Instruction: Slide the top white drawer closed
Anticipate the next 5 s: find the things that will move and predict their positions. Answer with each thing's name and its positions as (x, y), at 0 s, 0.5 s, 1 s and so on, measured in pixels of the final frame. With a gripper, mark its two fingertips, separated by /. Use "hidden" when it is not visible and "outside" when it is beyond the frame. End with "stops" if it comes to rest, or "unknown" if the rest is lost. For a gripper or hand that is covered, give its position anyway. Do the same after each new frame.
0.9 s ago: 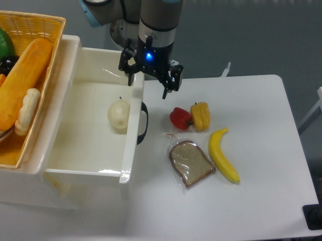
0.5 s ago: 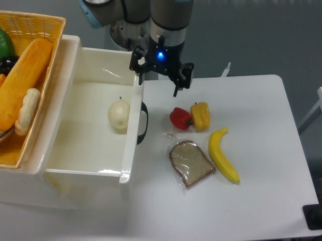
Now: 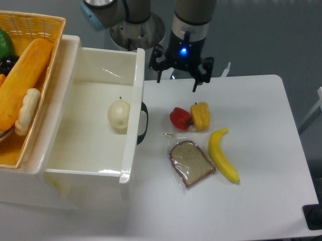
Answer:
white drawer with black handle: (98, 116) (98, 116) (98, 116) (98, 116) (98, 116) (98, 116) (98, 116) (97, 116) (94, 116) (89, 116) (83, 116)
pale pear: (119, 114) (119, 114) (119, 114) (119, 114) (119, 114) (119, 114) (119, 114) (119, 114) (114, 114) (106, 114) (94, 113)
gripper: (191, 90)/(158, 81) (214, 84)/(182, 79) (226, 90)/(196, 86) (218, 111)/(190, 109) (198, 126)/(172, 123) (190, 133)/(164, 129) (183, 136)/(157, 132) (178, 137)/(151, 132) (174, 138)/(148, 133) (166, 139)/(139, 132) (156, 139)/(129, 131)

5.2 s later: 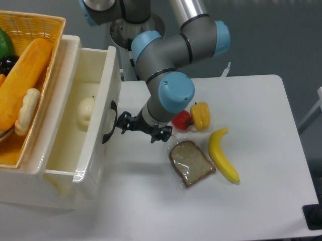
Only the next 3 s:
white drawer with black handle: (80, 116) (75, 116) (72, 116) (70, 116) stops
pale pear: (89, 112) (80, 110) hidden hidden hidden hidden hidden
gripper: (151, 140)/(124, 131) (142, 139)/(115, 130) (136, 139)/(108, 129) (130, 139)/(102, 129) (125, 139)/(98, 128) (141, 139)/(113, 130) (181, 138)/(152, 128)

